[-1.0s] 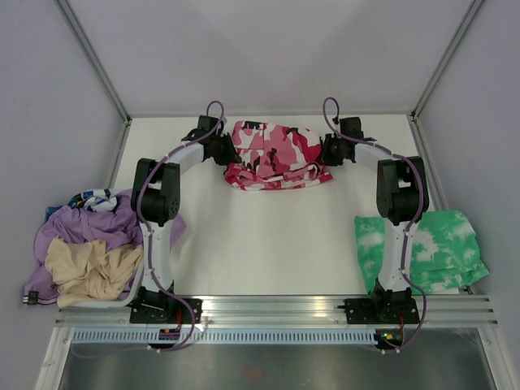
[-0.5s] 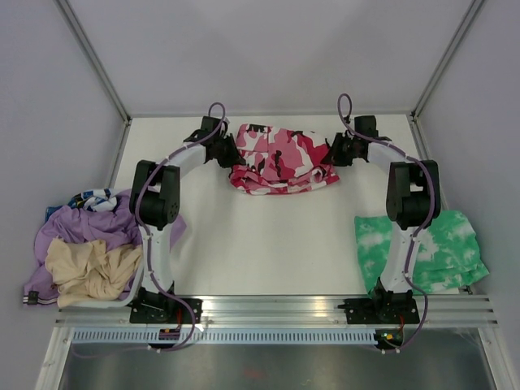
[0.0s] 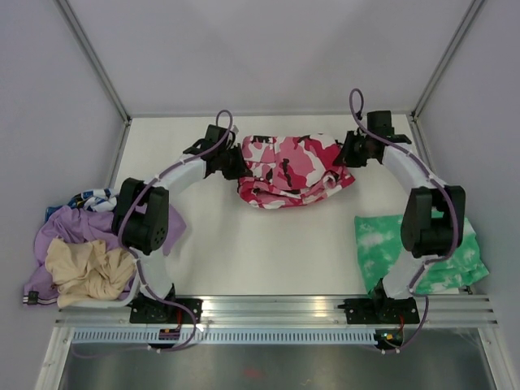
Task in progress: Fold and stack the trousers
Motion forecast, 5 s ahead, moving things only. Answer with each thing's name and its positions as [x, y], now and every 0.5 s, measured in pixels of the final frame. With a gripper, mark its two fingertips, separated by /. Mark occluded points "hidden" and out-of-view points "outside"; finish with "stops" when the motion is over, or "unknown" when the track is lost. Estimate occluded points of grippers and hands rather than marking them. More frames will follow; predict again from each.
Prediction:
pink camouflage trousers: [294, 171] [356, 179] [397, 215] [406, 225] [415, 235] [422, 242] [423, 245] stops
robot's left gripper: [251, 176]/[251, 176] [312, 191]/[312, 191] [349, 221]/[349, 221] [375, 235]/[375, 235] [375, 248]/[375, 248] [377, 248]/[377, 248] [360, 252]/[371, 258] [342, 214]/[364, 223] [295, 225]/[309, 228] [228, 143]/[252, 139] [172, 142]/[201, 140]
robot's right gripper: [336, 163]/[337, 163] [414, 166]/[416, 167] [453, 201]/[456, 201] [483, 222]/[486, 223] [477, 237]/[480, 238] [474, 230]/[476, 230] [482, 185]/[514, 201] [421, 164]/[452, 171] [375, 155]/[377, 155] [331, 130]/[353, 130] [339, 127]/[362, 127]

